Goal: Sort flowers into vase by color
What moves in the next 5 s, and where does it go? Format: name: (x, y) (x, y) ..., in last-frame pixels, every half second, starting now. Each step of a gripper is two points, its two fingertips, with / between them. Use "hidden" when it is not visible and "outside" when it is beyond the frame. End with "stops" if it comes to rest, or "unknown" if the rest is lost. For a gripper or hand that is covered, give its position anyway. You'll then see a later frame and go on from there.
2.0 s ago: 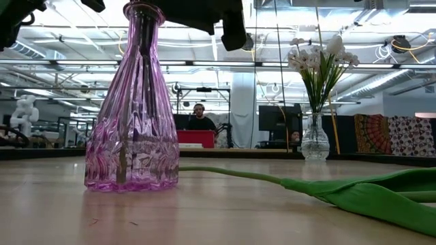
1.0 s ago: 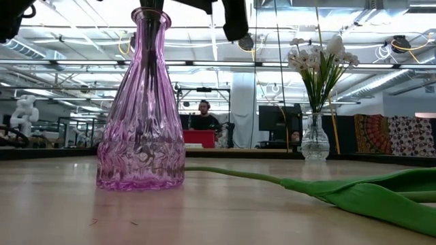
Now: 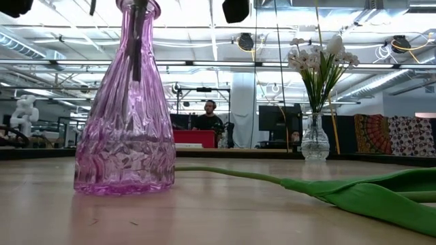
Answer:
pink glass vase: (128, 108) (127, 107) (137, 108) (138, 108) (138, 108) (138, 108) (131, 105) (114, 101) (103, 99) (94, 97) (91, 97)
dark green flower stem: (138, 39) (137, 34) (147, 29) (147, 29) (146, 29) (146, 29) (138, 42) (125, 48) (120, 42) (108, 54) (106, 60)

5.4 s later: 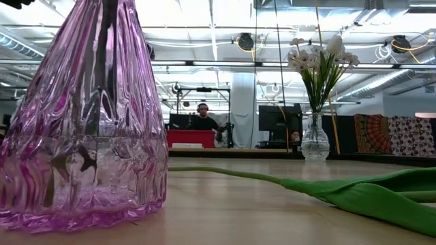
blue-white tulip with green leaves: (361, 192) (361, 192) (362, 192) (368, 195) (365, 141) (333, 134) (309, 158) (304, 163) stops
robot's left gripper: outside outside (77, 19)/(57, 11) (77, 36)/(63, 31) (88, 38)/(76, 35) (126, 22)/(125, 19) (139, 48)/(139, 45) (163, 59)/(166, 55) (207, 85)/(211, 82) (248, 115)/(254, 113) (220, 127)/(224, 126)
robot's right gripper: outside outside outside/(379, 36) (387, 195)/(409, 202) outside (340, 137)/(340, 137) (332, 135)/(329, 134) (306, 119)/(301, 116) (352, 130)/(352, 129) (387, 137)/(393, 137) (336, 133)/(346, 137)

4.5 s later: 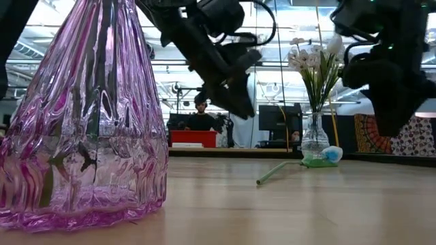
blue-white tulip with green leaves: (304, 163) (304, 163) (304, 163) (305, 163) (317, 158) (335, 140) (327, 104) (324, 94) (322, 84) (322, 69) (323, 37)
robot's left gripper: (248, 115)/(254, 113) (220, 127)/(224, 126) (166, 124)/(168, 122) (150, 98)/(148, 93) (142, 85)/(139, 79) (145, 82)/(141, 77) (166, 57)/(164, 50) (149, 61)/(147, 54) (123, 45)/(118, 37) (107, 35)/(100, 28) (109, 42)/(103, 35)
robot's right gripper: (387, 137)/(393, 137) (336, 133)/(346, 137) (302, 142)/(306, 143) (294, 166)/(313, 169) (330, 172)/(331, 172) (364, 153)/(364, 153) (319, 102)/(319, 102) (320, 87)/(320, 87) (319, 91)/(319, 91) (313, 68)/(313, 68) (317, 44)/(317, 44)

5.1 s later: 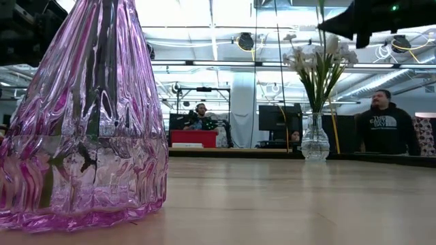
blue-white tulip with green leaves: (324, 31) (320, 29) (314, 38) (319, 51) (315, 65) (315, 78) (317, 89) stops
clear glass vase: (315, 139) (315, 139) (315, 139) (315, 139) (315, 139) (318, 139) (322, 138) (324, 138) stops
robot's right gripper: (317, 32)/(317, 32) (315, 30)/(315, 30) (305, 40)/(305, 40) (310, 53)/(310, 53) (309, 63)/(309, 63) (306, 85)/(306, 85) (309, 94)/(309, 94) (311, 100)/(312, 100) (310, 98)/(314, 98) (312, 90)/(316, 90) (312, 74)/(316, 75)

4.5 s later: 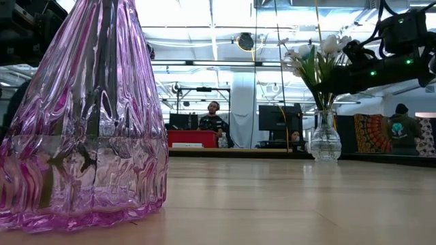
robot's left gripper: (109, 42)/(102, 35) (109, 42)/(102, 35) (109, 42)/(102, 35) (109, 42)/(102, 35) (109, 42)/(102, 35) (109, 42)/(102, 35) (109, 42)/(102, 35) (109, 43)/(103, 37) (108, 61)/(102, 54) stops
robot's right gripper: (312, 90)/(316, 90) (312, 74)/(316, 75) (311, 81)/(311, 82) (316, 92)/(316, 92) (320, 83)/(320, 83) (327, 84)/(327, 84) (335, 73)/(335, 73) (337, 75)/(337, 75) (337, 75)/(337, 75) (341, 74)/(341, 74) (344, 74)/(344, 74)

